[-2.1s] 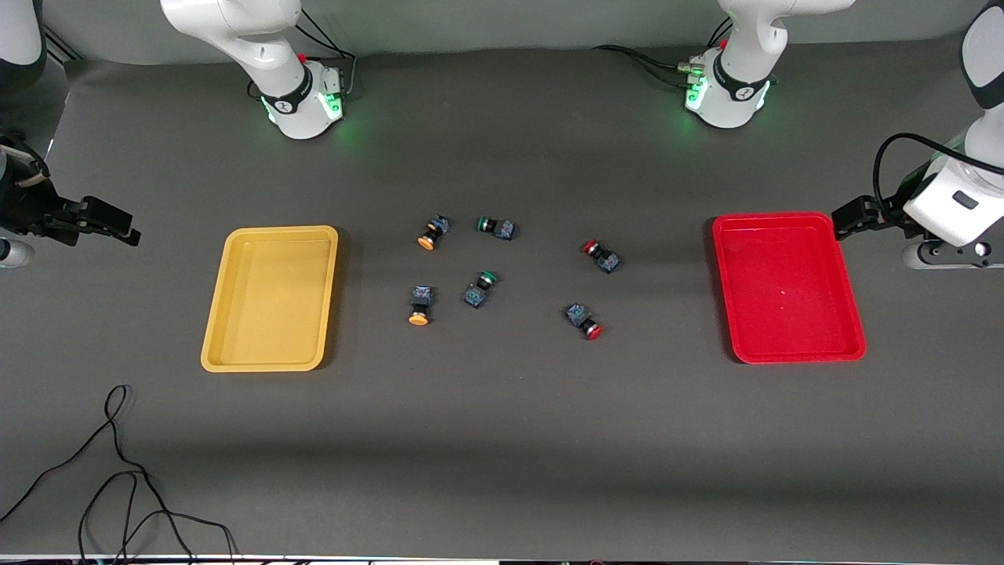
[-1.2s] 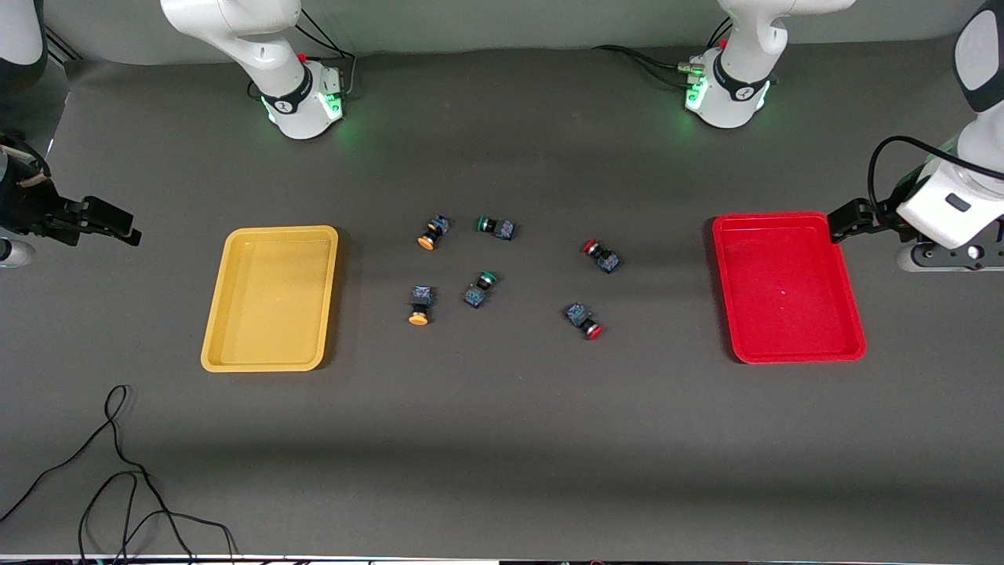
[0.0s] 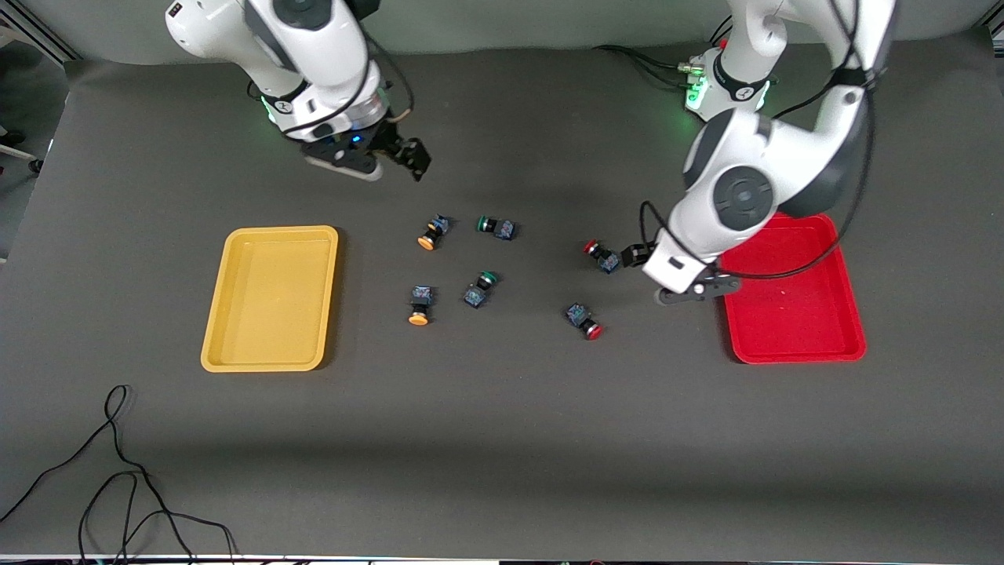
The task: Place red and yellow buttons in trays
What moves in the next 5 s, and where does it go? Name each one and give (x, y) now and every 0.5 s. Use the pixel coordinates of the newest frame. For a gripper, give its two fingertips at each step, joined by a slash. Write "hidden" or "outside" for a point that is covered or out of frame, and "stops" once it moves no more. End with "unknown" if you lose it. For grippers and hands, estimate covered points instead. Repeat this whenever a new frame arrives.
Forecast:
yellow push button: (433, 232) (433, 232) (433, 232) (433, 232) (428, 231) (383, 230) (230, 271) (199, 285) (231, 285) (242, 300) (242, 300)
red push button: (601, 256) hidden hidden hidden (623, 255) (743, 249) (785, 254) (763, 266) (759, 270) hidden hidden
robot's left gripper: (634, 262)/(680, 253) (581, 268)/(618, 256) (581, 265)/(616, 253) (593, 261)/(610, 255) (610, 260)/(628, 254) (748, 254)/(769, 250) (784, 257)/(804, 254) (754, 268)/(770, 266) (757, 276)/(798, 271) (663, 306)/(710, 295) (579, 345)/(614, 322)
robot's right gripper: (373, 165)/(416, 178) (399, 161)/(435, 181) (414, 205)/(444, 224) (420, 220)/(445, 236) (432, 225)/(443, 232) (389, 214)/(403, 221) (231, 260)/(247, 261) (197, 279)/(212, 278) (226, 287)/(240, 285) (224, 299)/(250, 296) (200, 307)/(241, 302)

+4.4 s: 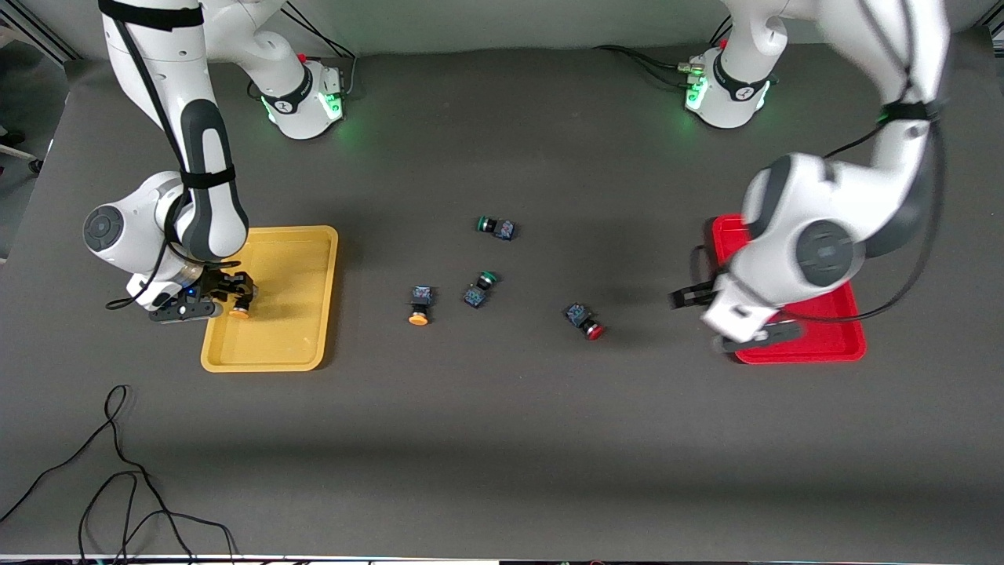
yellow push button: (420, 304) (420, 304) (420, 304) (421, 305) (421, 305) (422, 306) (413, 297) (370, 288) (293, 283) stops
red push button: (584, 322) (584, 322) (584, 322) (597, 321) (666, 320) (735, 319) (784, 312) (808, 304) (800, 298) stops
robot's left gripper: (683, 301)/(731, 291) (581, 342)/(618, 320) (573, 346)/(605, 322) (574, 336)/(589, 325) (589, 331)/(601, 323) (713, 328)/(727, 323) (817, 330)/(832, 329) (795, 308)/(809, 308) (815, 305)/(862, 302) (847, 275)/(906, 274) (858, 284)/(922, 284)
robot's right gripper: (226, 297)/(248, 294) (203, 308)/(244, 303) (249, 293)/(294, 295) (369, 284)/(413, 289) (406, 302)/(443, 310) (404, 312)/(432, 319) (417, 312)/(431, 315) (369, 294)/(385, 296) (270, 291)/(285, 289) (284, 291)/(298, 289) (274, 303)/(308, 301)

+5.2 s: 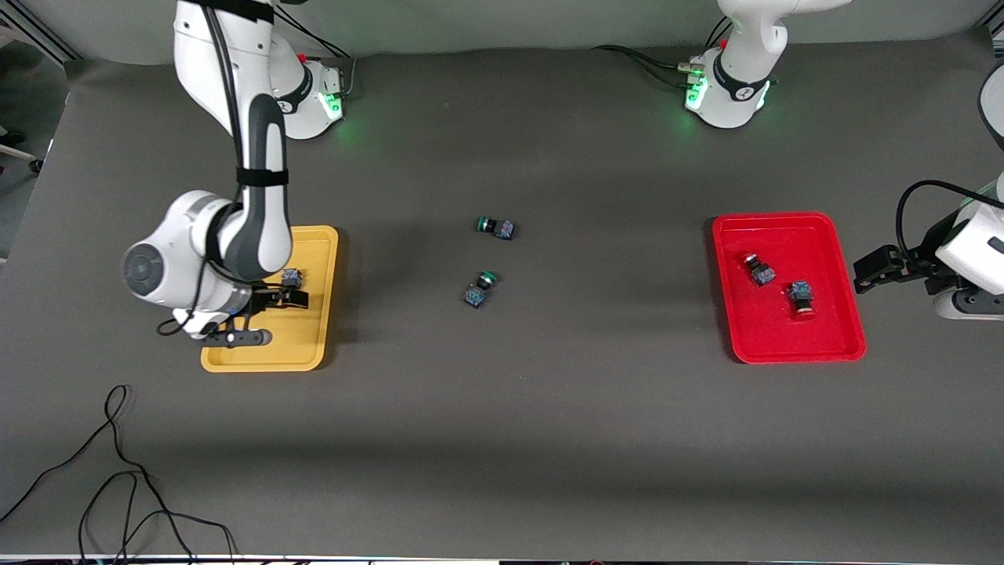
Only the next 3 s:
robot's left gripper: (860, 288)/(926, 289) (862, 290)/(928, 290) (864, 256)/(932, 252) (866, 237)/(935, 232) (858, 237)/(925, 234) (864, 246)/(932, 242) (870, 253)/(939, 249)
robot's right gripper: (264, 306)/(303, 304) (228, 304)/(274, 301) (202, 290)/(254, 290) (144, 264)/(194, 266) (99, 234)/(151, 237) (86, 219)/(141, 223) (81, 219)/(137, 221)

